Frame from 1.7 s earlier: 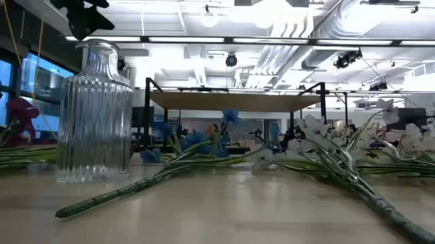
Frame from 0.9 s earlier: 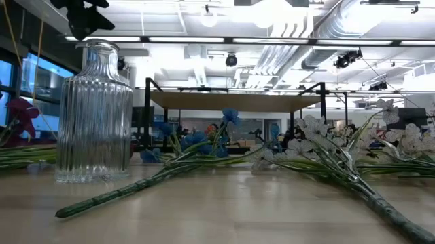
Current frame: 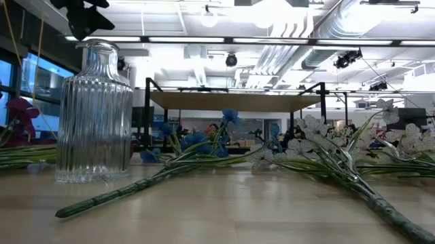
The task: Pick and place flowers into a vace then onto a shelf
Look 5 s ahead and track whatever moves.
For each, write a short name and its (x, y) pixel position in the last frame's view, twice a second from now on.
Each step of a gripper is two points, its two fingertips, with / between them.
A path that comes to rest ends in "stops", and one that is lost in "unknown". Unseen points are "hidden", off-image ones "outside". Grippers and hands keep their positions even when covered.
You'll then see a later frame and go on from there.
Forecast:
left gripper: (113, 27)/(108, 5) outside outside (144, 5)/(138, 0) outside outside outside outside outside outside outside

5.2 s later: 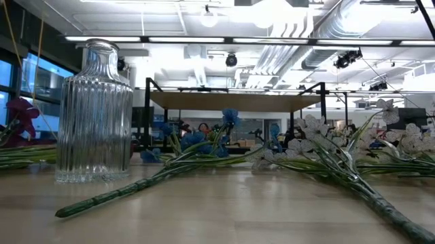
right gripper: outside outside outside outside outside (229, 14)/(233, 16) (225, 26)/(229, 28) (217, 47)/(223, 50) (264, 54)/(272, 57) (318, 74)/(328, 76) (340, 94)/(351, 97)

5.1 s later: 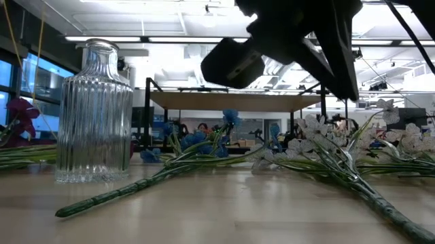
white artificial flower bunch: (334, 165) (334, 165) (334, 165) (334, 165) (334, 165) (346, 168) (350, 168) (328, 157) (314, 140) (295, 135) (286, 113)
white artificial flower bunch: (406, 152) (406, 152) (406, 152) (406, 152) (406, 152) (409, 153) (411, 153) (411, 154) (402, 156) (381, 159) (367, 162)
right gripper: (343, 98)/(355, 100) (340, 127)/(367, 125) (337, 156)/(380, 151) (335, 182)/(388, 174) (335, 191)/(382, 188) (344, 193)/(368, 195) (347, 192)/(364, 197) (307, 175)/(316, 177) (283, 146)/(291, 148) (263, 141)/(270, 143) (250, 110)/(257, 113)

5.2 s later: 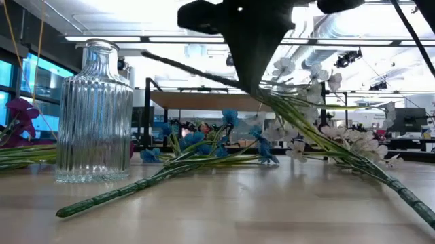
white artificial flower bunch: (285, 100) (275, 76) (280, 56) (285, 36) (281, 21) (289, 24) (312, 53) (315, 52) (292, 26) (271, 3) hidden
white artificial flower bunch: (364, 163) (360, 161) (354, 161) (347, 161) (338, 161) (324, 163) (317, 165) stops
right gripper: (247, 91)/(254, 94) (238, 60)/(245, 63) (238, 37)/(244, 39) (238, 13)/(244, 14) (234, 5)/(240, 6) (239, 6)/(245, 7) (263, 36)/(270, 38) (265, 37)/(272, 39) outside outside outside

